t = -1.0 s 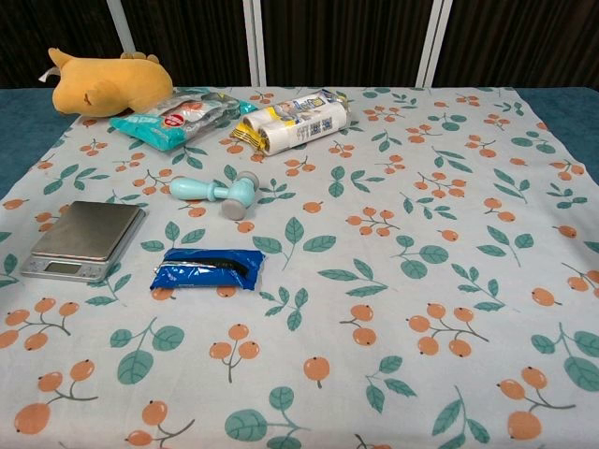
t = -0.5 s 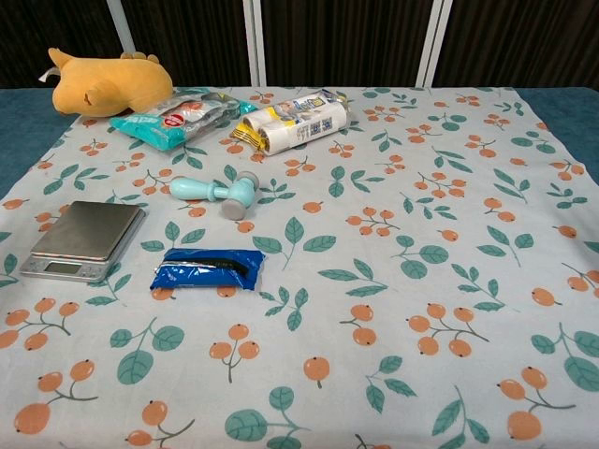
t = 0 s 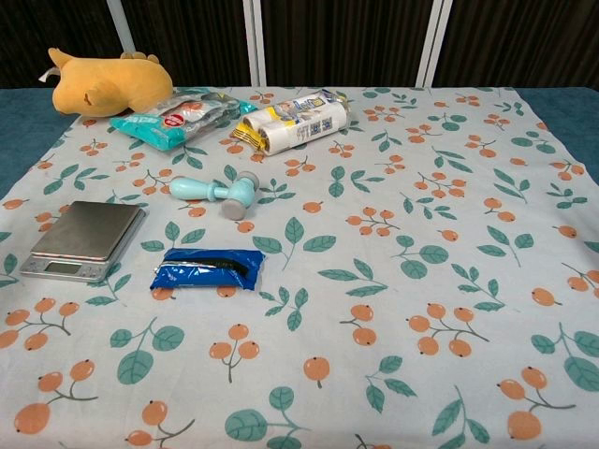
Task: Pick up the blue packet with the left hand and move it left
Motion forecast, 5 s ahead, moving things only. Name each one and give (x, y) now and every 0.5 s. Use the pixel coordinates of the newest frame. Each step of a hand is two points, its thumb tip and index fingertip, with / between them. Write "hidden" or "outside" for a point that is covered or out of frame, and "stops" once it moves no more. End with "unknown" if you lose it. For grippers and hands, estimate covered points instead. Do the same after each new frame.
blue packet: (208, 268) (208, 268) (208, 268) (208, 268) (208, 268) (208, 268) (192, 243) (126, 208) (76, 195) (81, 209) (89, 216)
left robot hand: outside outside (110, 254)/(168, 175) (162, 275)/(210, 203) (189, 293)/(228, 236) (198, 286)/(225, 250) (183, 258)/(208, 224) (117, 221)/(142, 189) (67, 207)/(92, 178) (66, 217)/(99, 183) (69, 212)/(116, 149)

